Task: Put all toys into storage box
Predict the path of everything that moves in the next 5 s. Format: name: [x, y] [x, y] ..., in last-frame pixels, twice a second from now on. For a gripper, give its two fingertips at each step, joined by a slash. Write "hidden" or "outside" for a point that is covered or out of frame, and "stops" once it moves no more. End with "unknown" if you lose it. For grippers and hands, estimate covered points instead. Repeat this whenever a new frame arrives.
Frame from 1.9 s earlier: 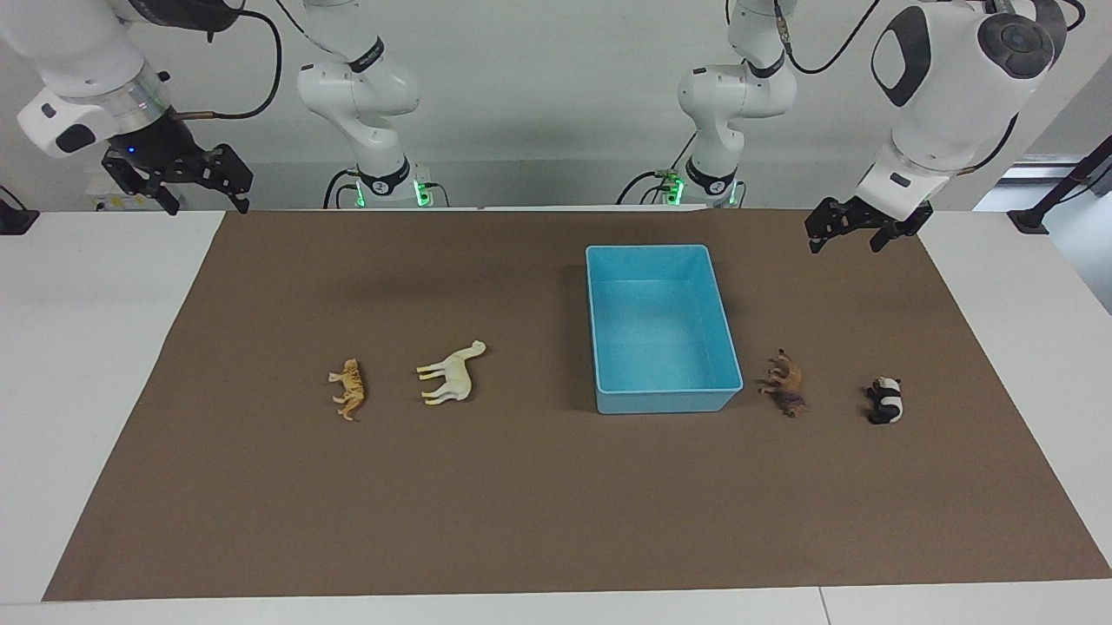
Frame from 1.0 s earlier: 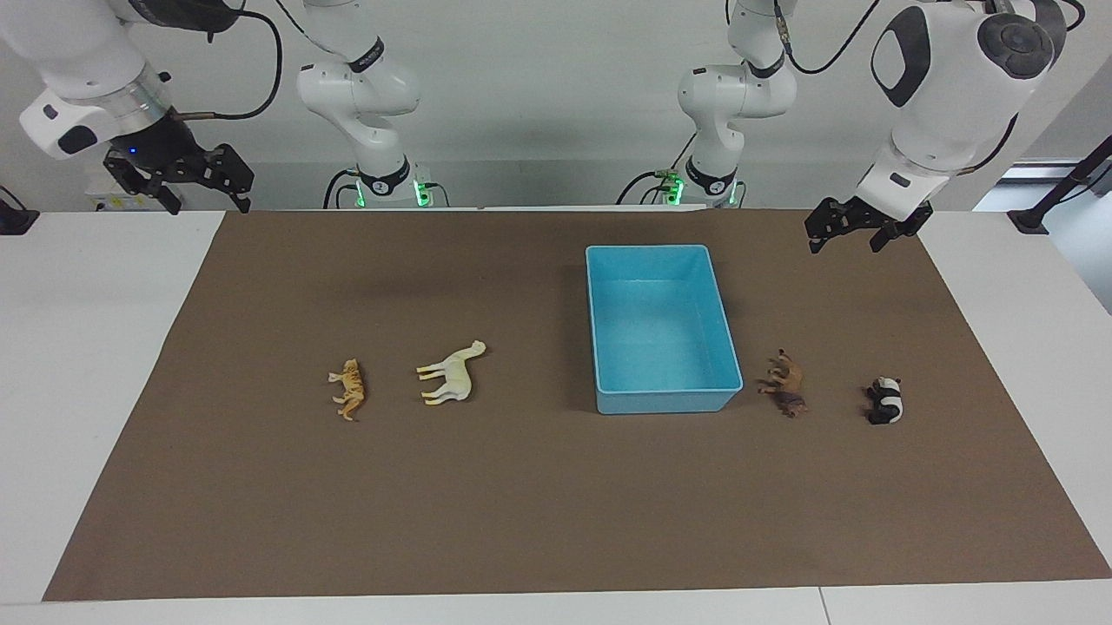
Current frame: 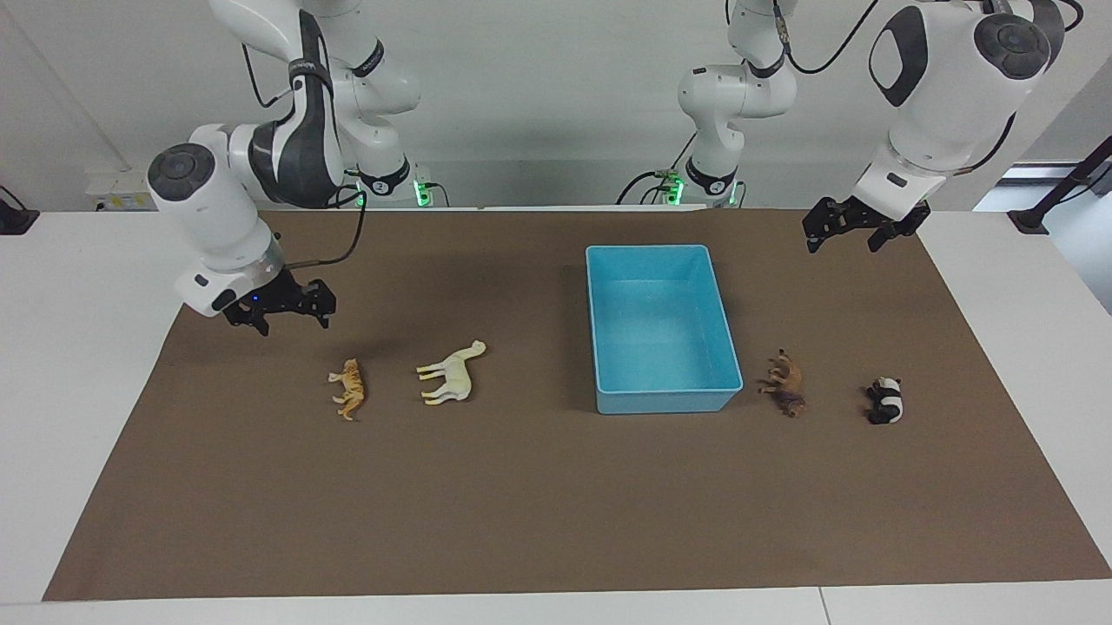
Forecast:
orange toy tiger: [349, 389] [349, 389] [349, 389] [349, 389] [351, 385] [345, 383] [319, 363] [289, 319] [281, 286] [320, 278] [447, 245]
brown toy lion: [787, 384] [787, 384] [787, 384] [787, 384] [787, 383] [791, 380] [779, 363] [706, 326] [665, 306] [665, 314] [664, 316]
robot's left gripper: [815, 248]/[872, 246] [823, 283]/[878, 277] [810, 387]/[860, 381] [796, 424]/[841, 414] [780, 415]/[822, 405] [787, 411]/[807, 406] [805, 398]/[824, 392] [731, 359]/[748, 350] [665, 334]/[681, 325] [657, 330]/[695, 310] [759, 351]/[803, 336]
robot's right gripper: [268, 332]/[323, 326] [300, 374]/[352, 360] [325, 391]/[374, 376] [329, 392]/[374, 377] [345, 389]/[359, 384] [343, 388]/[357, 384] [313, 362]/[329, 358] [277, 307]/[296, 304] [271, 284]/[290, 280] [294, 279]/[313, 276] [440, 248]/[458, 247]

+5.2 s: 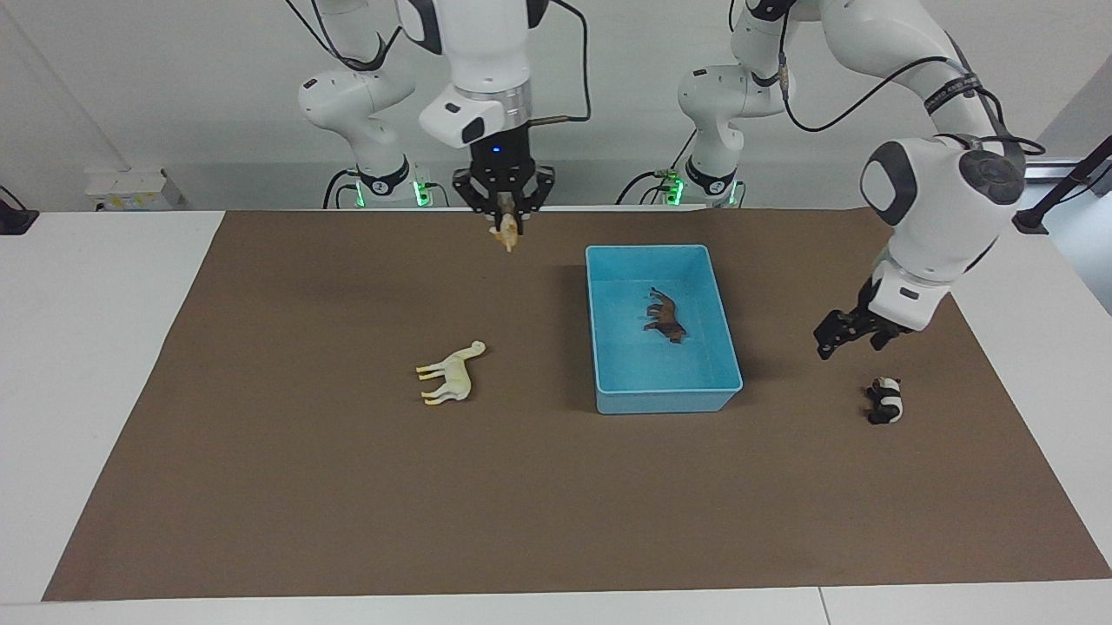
orange toy tiger: [506, 229] [634, 266] [656, 318] [646, 354] [646, 354] [646, 354] [646, 354] [646, 354] [646, 354] [638, 357] [636, 358]
cream toy llama: [453, 373] [453, 373] [453, 373] [453, 373] [453, 373] [453, 373] [453, 373] [453, 375] [451, 374] [449, 341] [522, 284]
black and white toy panda: [884, 401] [884, 401] [884, 401] [884, 401] [884, 401] [879, 401] [859, 380] [723, 328] [667, 326] [666, 337] [665, 340]
robot's left gripper: [821, 355]/[869, 345] [911, 389]/[964, 386] [894, 410]/[945, 409] [875, 404]/[924, 403] [859, 398]/[907, 397] [868, 399]/[895, 398] [853, 371]/[879, 366] [706, 326]/[731, 316] [653, 325]/[677, 315] [660, 318]/[701, 302] [766, 294]/[814, 284]
robot's right gripper: [494, 234]/[511, 233] [625, 271]/[641, 270] [644, 288]/[675, 286] [555, 292]/[611, 299] [452, 357]/[508, 358] [430, 379]/[480, 374] [431, 389]/[480, 383] [431, 388]/[477, 383] [445, 391]/[468, 388] [440, 362]/[466, 360] [516, 285]/[545, 284]

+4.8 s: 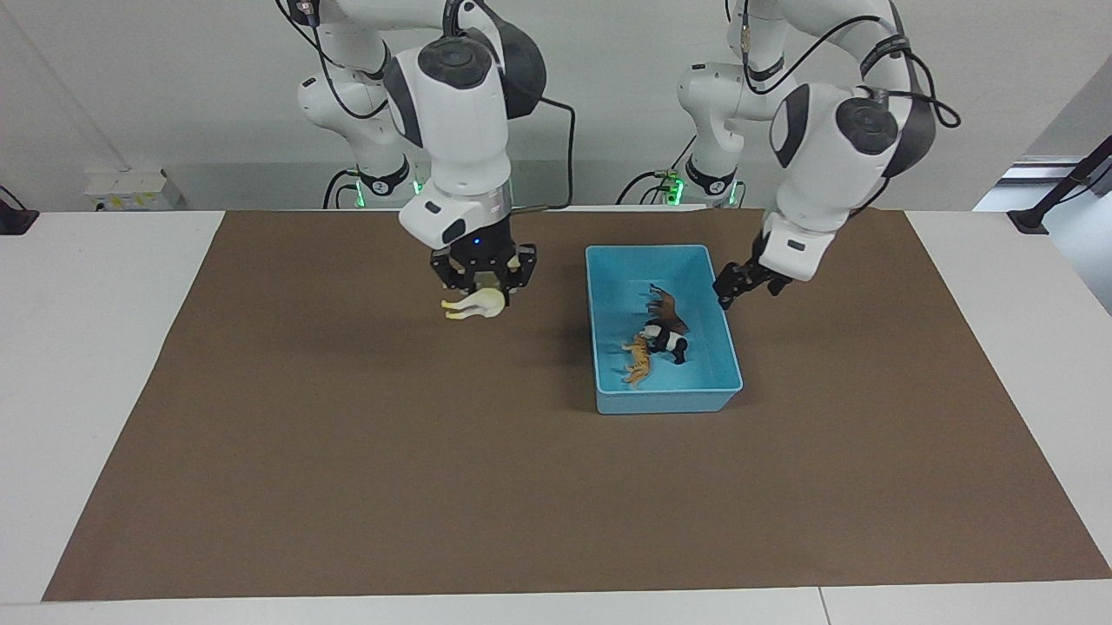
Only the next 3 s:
cream toy llama: [480, 295] [612, 260] [678, 297] [703, 340] [712, 358] stops
robot's left gripper: [726, 306]/[771, 293] [801, 264]/[853, 259] [800, 245]/[855, 246] [805, 245]/[861, 246] stops
robot's right gripper: [476, 304]/[505, 303] [613, 267]/[641, 263] [679, 308]/[705, 302] [656, 306]/[711, 298] [536, 322]/[595, 322] [301, 337]/[367, 331] [191, 260]/[261, 257]

